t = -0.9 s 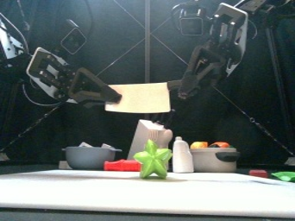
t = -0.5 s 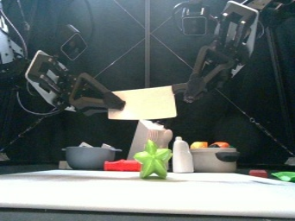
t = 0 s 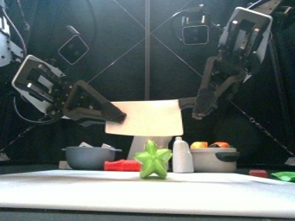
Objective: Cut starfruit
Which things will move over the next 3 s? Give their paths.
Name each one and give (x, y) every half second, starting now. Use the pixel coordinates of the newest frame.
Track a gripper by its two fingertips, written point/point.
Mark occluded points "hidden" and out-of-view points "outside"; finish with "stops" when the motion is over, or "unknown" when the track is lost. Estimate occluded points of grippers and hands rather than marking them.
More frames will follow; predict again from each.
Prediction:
toy cleaver with black handle: (149, 116) (150, 119) (151, 132) (152, 145) (151, 152) (150, 156) (150, 156)
green toy starfruit: (153, 161) (153, 161) (153, 161) (153, 162) (154, 165) (155, 167) (155, 167)
left gripper: (125, 117)/(123, 119) (127, 121)/(124, 123) (128, 135)/(125, 137) (129, 149)/(126, 150) (128, 157)/(126, 158) (128, 162)/(126, 162) (130, 162)/(127, 163)
right gripper: (197, 118)/(200, 114) (198, 120)/(201, 116) (200, 132)/(202, 128) (202, 144)/(204, 140) (201, 152)/(203, 149) (200, 157)/(202, 153) (199, 157)/(202, 154)

